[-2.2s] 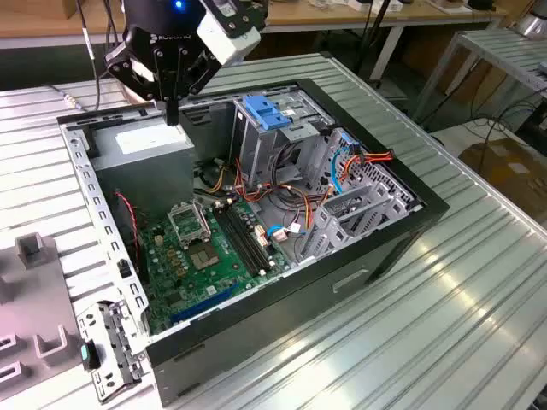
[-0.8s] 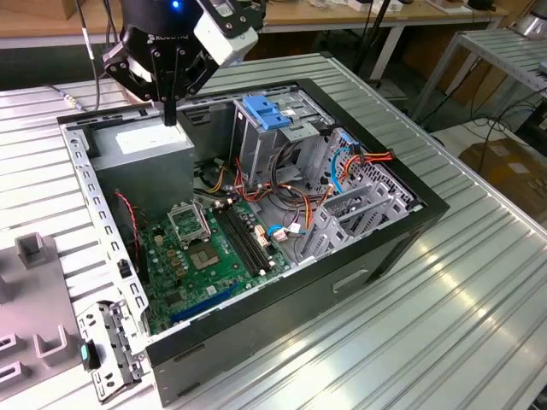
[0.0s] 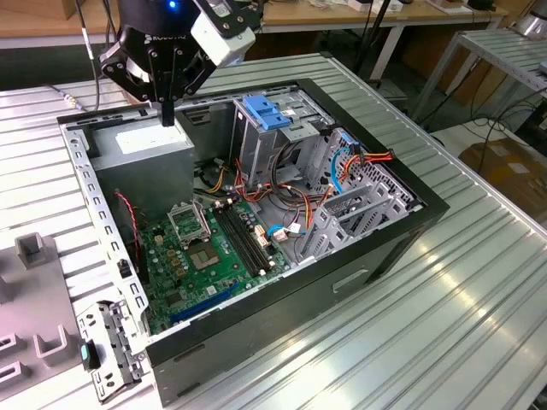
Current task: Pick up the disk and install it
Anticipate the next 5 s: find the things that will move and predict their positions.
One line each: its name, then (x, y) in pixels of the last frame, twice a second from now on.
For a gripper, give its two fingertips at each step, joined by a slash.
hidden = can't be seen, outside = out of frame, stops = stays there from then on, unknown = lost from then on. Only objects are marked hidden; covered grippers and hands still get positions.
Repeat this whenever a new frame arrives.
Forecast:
gripper: (169, 122)/(169, 122) (167, 123)/(166, 123) (166, 123)/(165, 123) (164, 123)/(164, 123) (163, 123)/(162, 124) (162, 124)/(161, 124) (160, 124)/(160, 124) (159, 124)/(158, 124) (157, 125)/(157, 125) (154, 125)/(154, 125) (152, 126)/(151, 126)

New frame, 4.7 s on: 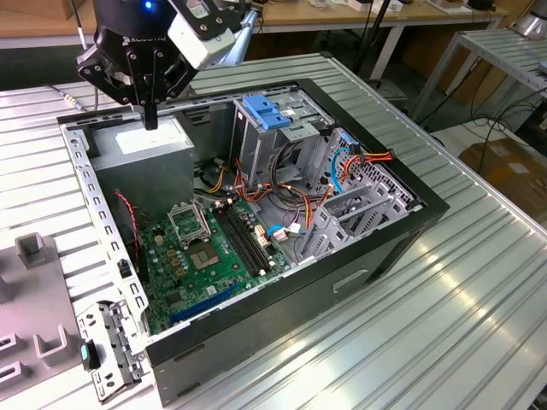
gripper: (154, 125)/(153, 125) (151, 126)/(151, 126) (149, 126)/(149, 126) (148, 127)/(147, 127) (145, 127)/(145, 127) (143, 128)/(143, 128) (141, 128)/(140, 128) (138, 129)/(138, 129) (135, 130)/(135, 130) (132, 130)/(131, 130) (128, 131)/(127, 131)

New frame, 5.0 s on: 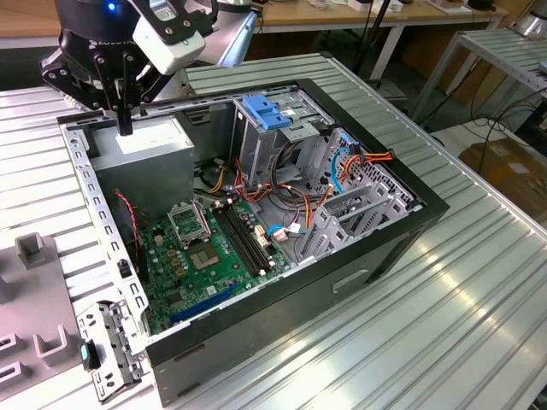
gripper: (128, 131)/(127, 131) (125, 132)/(124, 132) (122, 133)/(121, 133) (119, 133)/(118, 133) (114, 134)/(114, 135) (111, 135)/(111, 135) (108, 136)/(108, 136) (105, 137)/(104, 137) (102, 137)/(101, 138) (99, 138)/(98, 138) (96, 139)/(96, 139)

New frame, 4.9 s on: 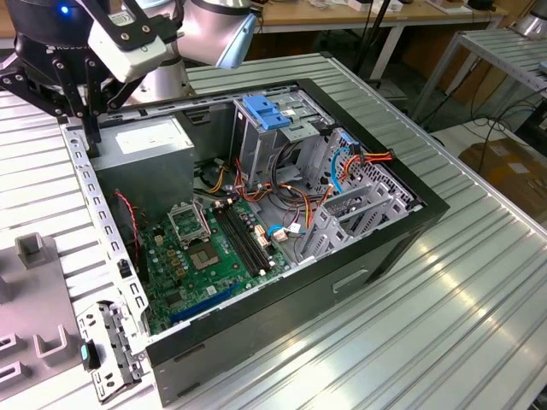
gripper: (97, 139)/(96, 139) (93, 140)/(93, 140) (89, 141)/(88, 141) (86, 142)/(85, 142) (82, 142)/(82, 142) (78, 143)/(78, 144) (75, 144)/(74, 144) (70, 145)/(69, 145) (52, 150)/(52, 150) (35, 154)/(35, 154) (21, 158)/(20, 158)

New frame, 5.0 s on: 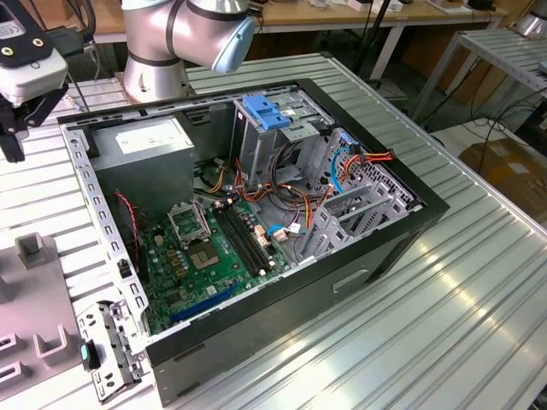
gripper: (21, 158)/(20, 158) (19, 158)/(18, 158) (18, 159)/(17, 159) (12, 160)/(11, 160) (5, 161)/(5, 161) outside outside outside outside outside outside

